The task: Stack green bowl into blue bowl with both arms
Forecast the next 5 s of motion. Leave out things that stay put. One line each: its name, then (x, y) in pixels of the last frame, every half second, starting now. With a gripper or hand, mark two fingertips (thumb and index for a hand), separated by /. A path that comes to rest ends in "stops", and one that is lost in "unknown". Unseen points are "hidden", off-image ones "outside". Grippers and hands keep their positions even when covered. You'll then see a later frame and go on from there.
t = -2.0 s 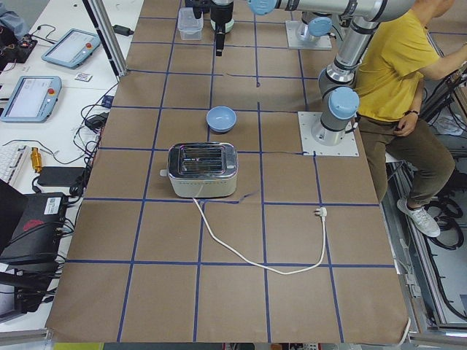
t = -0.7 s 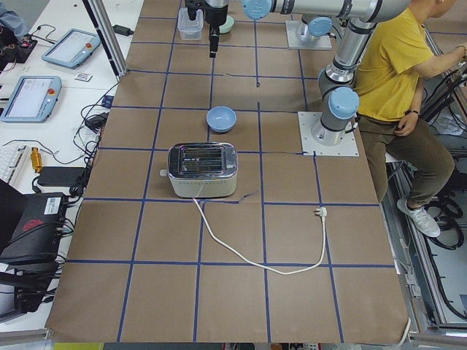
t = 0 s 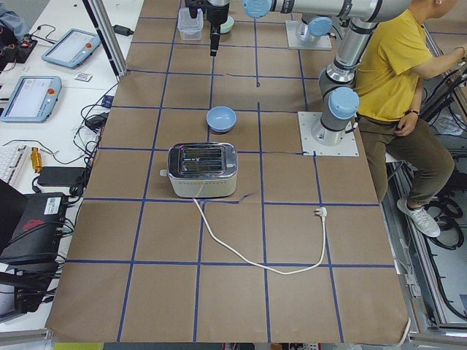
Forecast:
blue bowl: (221, 119) (221, 119) (221, 119) (221, 119) (221, 119) (222, 114) (222, 110) (222, 101) (222, 76) (224, 73) (226, 71)
green bowl: (222, 24) (222, 24) (222, 24) (222, 24) (222, 24) (222, 24) (222, 24) (222, 24) (222, 24) (219, 19) (216, 14)
green-handled reacher stick: hidden hidden hidden hidden (446, 60) (428, 111) (410, 161) (394, 193) (386, 158) (387, 152) (388, 147)
left gripper: outside outside outside outside outside outside outside (215, 31)/(219, 28) (216, 30)/(218, 27) (213, 25)/(215, 23) (209, 20)/(212, 18)
right gripper: (213, 56)/(214, 52) (213, 56)/(214, 52) (214, 59)/(215, 55) (216, 94)/(216, 89) (217, 128)/(218, 122) (218, 125)/(218, 120) (219, 122)/(219, 118) (219, 114)/(219, 111) (221, 88)/(221, 85) (224, 85)/(224, 81) (226, 81)/(226, 77)
hand on the left: (396, 129)/(395, 134) (396, 129)/(395, 134) (396, 129)/(395, 134) (395, 129)/(393, 134) (394, 129)/(391, 134) (394, 134)/(392, 140) (394, 140)/(393, 146) (394, 145)/(392, 152) (394, 152)/(387, 158) (391, 152)/(384, 159) (387, 152)/(382, 159)
hand on the right: outside outside outside outside (416, 95)/(424, 102) (409, 112)/(414, 121) (402, 130)/(404, 140) (396, 141)/(395, 152) (395, 129)/(395, 142) (403, 125)/(401, 136) (411, 121)/(407, 130)

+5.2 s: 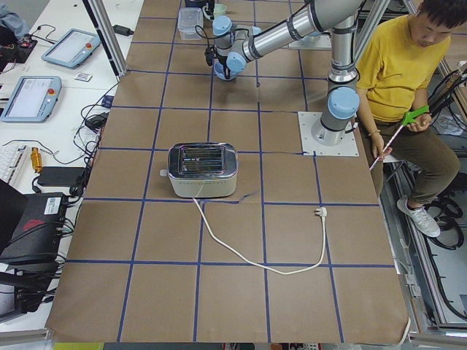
green bowl: (215, 12) hidden hidden (227, 46) (225, 55) (226, 61) (228, 66) stops
green-handled reacher stick: (388, 144) (387, 147) (388, 148) (391, 147) (395, 148) (395, 146) (394, 144) (397, 144) stops
left gripper: (208, 18)/(211, 16) (210, 27)/(212, 25) (214, 38)/(216, 36) (219, 51)/(221, 49) (218, 63)/(220, 61) (219, 68)/(222, 66) (221, 71)/(224, 69) outside outside outside outside
right gripper: (228, 79)/(227, 75) (215, 73)/(214, 68) (213, 66)/(213, 61) (220, 57)/(220, 53) (219, 64)/(219, 59) (219, 63)/(219, 58) (218, 59)/(218, 55) stops
hand on the left: (385, 152)/(380, 160) (387, 152)/(381, 159) (389, 153)/(382, 159) (392, 156)/(385, 160) (396, 153)/(389, 159) stops
hand on the right: (415, 119)/(409, 127) (414, 110)/(409, 122) (416, 103)/(414, 116) (421, 98)/(422, 109) (427, 109)/(432, 117) (428, 107)/(433, 115) (428, 101)/(431, 110) (428, 100)/(434, 109) stops

